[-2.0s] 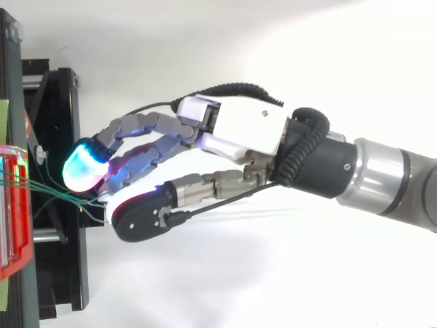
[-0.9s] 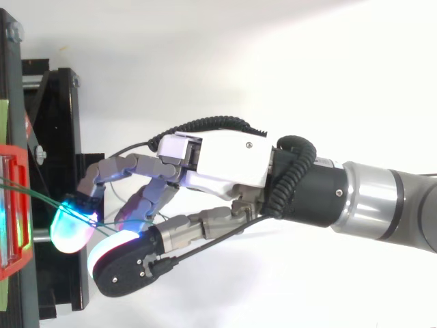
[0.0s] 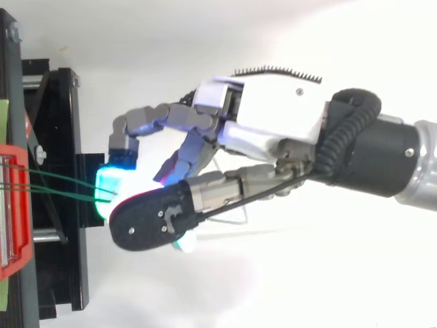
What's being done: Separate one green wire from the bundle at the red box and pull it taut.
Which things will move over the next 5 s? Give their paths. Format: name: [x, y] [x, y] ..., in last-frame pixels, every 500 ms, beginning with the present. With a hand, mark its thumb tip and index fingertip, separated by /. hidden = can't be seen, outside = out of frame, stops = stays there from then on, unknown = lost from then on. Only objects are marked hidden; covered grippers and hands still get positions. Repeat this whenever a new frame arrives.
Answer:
green wire: [123, 195] [123, 185] [126, 197] [125, 213] [127, 207] [128, 201] [130, 195] [140, 204] [130, 192] [131, 184] [131, 172]
green wire: [117, 202] [119, 186] [123, 198] [123, 216] [125, 216] [127, 217] [130, 217] [137, 232] [131, 226] [131, 220] [131, 208]
green wire: [121, 203] [123, 187] [126, 200] [126, 219] [129, 221] [131, 223] [133, 225] [140, 235] [135, 229] [135, 225] [134, 212]
robot hand: [112, 223]/[109, 217] [118, 202]/[125, 198] [121, 221]/[128, 213] [128, 242]/[128, 221] [131, 243]/[129, 223] [134, 243]/[131, 224] [137, 244]/[132, 225] [145, 261]/[131, 229] [126, 215]/[123, 223] [119, 219]/[128, 212] [121, 201]/[130, 199]

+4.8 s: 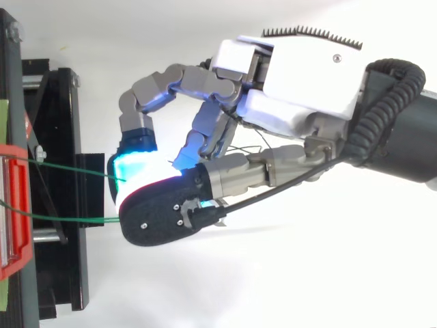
green wire: [131, 182] [130, 157] [131, 149] [131, 152] [131, 150] [133, 152] [134, 153] [134, 151] [132, 140] [130, 122] [127, 101]
green wire: [131, 217] [130, 195] [130, 186] [130, 180] [130, 176] [131, 176] [130, 174] [130, 174] [132, 174] [135, 174] [135, 158]
green wire: [135, 221] [133, 200] [133, 190] [133, 185] [133, 181] [135, 180] [136, 181] [136, 180] [137, 179] [140, 178] [139, 159]
robot hand: [120, 219]/[128, 208] [122, 174]/[133, 185] [122, 166]/[137, 173] [128, 172]/[138, 164] [129, 171]/[138, 159] [131, 185]/[136, 163] [130, 189]/[135, 165] [127, 185]/[135, 165] [123, 164]/[135, 166] [117, 132]/[135, 167] [122, 92]/[135, 143]

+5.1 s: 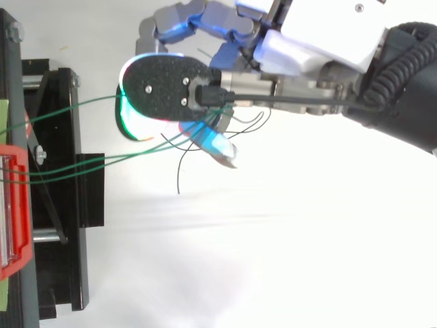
green wire: [126, 96] [130, 125] [130, 132] [130, 140] [130, 145] [132, 147] [133, 148] [133, 151] [132, 150] [131, 145] [130, 141]
green wire: [135, 154] [126, 152] [125, 157] [124, 162] [123, 167] [124, 170] [126, 174] [126, 179] [125, 181] [122, 178] [118, 177]
green wire: [139, 154] [133, 157] [132, 164] [131, 170] [130, 177] [132, 183] [133, 190] [133, 200] [133, 200] [133, 195] [125, 189]
robot hand: [122, 82]/[135, 137] [138, 78]/[148, 126] [129, 106]/[138, 135] [120, 134]/[128, 144] [116, 157]/[124, 152] [121, 174]/[128, 161] [126, 191]/[132, 169] [126, 194]/[132, 169] [124, 183]/[133, 169] [116, 170]/[130, 164] [113, 166]/[128, 160]

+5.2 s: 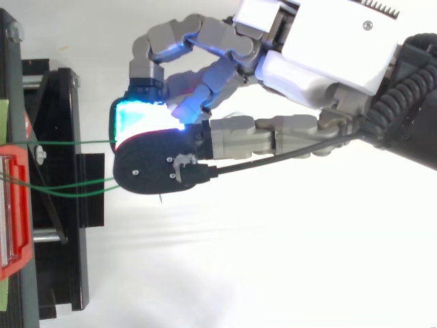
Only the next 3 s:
green wire: [130, 140] [130, 150] [128, 163] [127, 176] stops
green wire: [116, 178] [106, 184] [85, 197] [82, 201] stops
green wire: [119, 187] [106, 212] [97, 213] [90, 217] stops
robot hand: [114, 165]/[128, 159] [130, 176]/[136, 167] [147, 187]/[152, 180] [151, 200]/[154, 191] stops

